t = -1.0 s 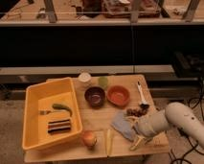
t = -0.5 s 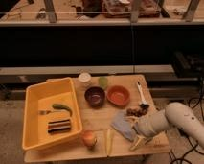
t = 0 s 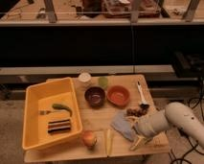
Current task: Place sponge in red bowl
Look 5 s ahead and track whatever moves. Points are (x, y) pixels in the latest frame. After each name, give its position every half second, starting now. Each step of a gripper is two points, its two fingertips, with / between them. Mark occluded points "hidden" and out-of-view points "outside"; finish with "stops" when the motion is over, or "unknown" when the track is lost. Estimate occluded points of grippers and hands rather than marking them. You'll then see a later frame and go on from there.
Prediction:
blue sponge: (143, 133) (143, 133) (143, 133) (143, 133) (143, 133) (143, 133) (143, 132) (144, 130) (137, 136) (137, 137) (138, 138)
robot's right gripper: (129, 146)/(125, 120) (129, 146)/(125, 120) (129, 146)/(125, 120) (136, 144)/(135, 118) (150, 143)/(152, 117) (148, 142)/(151, 117) (142, 143)/(147, 122) (137, 142)/(145, 126) (138, 142)/(146, 126) (140, 143)/(149, 127) (139, 145)/(148, 128)

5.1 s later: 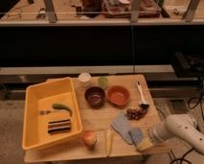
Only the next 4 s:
blue sponge: (138, 138) (138, 139) (137, 139) (138, 139) (145, 133) (145, 115) (137, 102) (128, 94) (121, 89)
robot's right gripper: (138, 145)/(147, 129) (137, 146)/(145, 129) (136, 143)/(141, 133) (138, 140)/(140, 136) (148, 135)/(150, 130) (147, 112)/(149, 108) (132, 100)/(133, 96) (122, 93)/(124, 89) (122, 91)/(125, 84)

